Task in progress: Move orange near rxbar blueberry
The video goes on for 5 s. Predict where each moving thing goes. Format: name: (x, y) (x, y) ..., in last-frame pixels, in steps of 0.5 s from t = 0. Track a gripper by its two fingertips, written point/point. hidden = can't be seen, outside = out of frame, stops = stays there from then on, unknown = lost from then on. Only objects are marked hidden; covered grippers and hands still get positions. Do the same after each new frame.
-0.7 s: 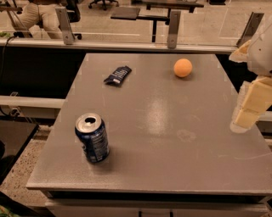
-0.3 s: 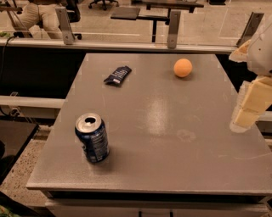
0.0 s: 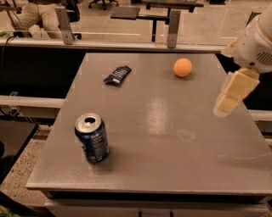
orange: (183, 68) (183, 68) (183, 68) (183, 68) (183, 68) (183, 68) (182, 67) (179, 67) (168, 63) (155, 62) (146, 64)
robot gripper with yellow fingers: (219, 113)/(222, 52) (208, 99)/(219, 48) (199, 90)/(215, 46) (193, 82)/(210, 45) (186, 75)/(205, 45) (178, 75)/(196, 49) (177, 72)/(187, 57) (174, 69)/(179, 62) (163, 66)/(168, 59) (151, 64)/(156, 57) (143, 67)/(147, 60)

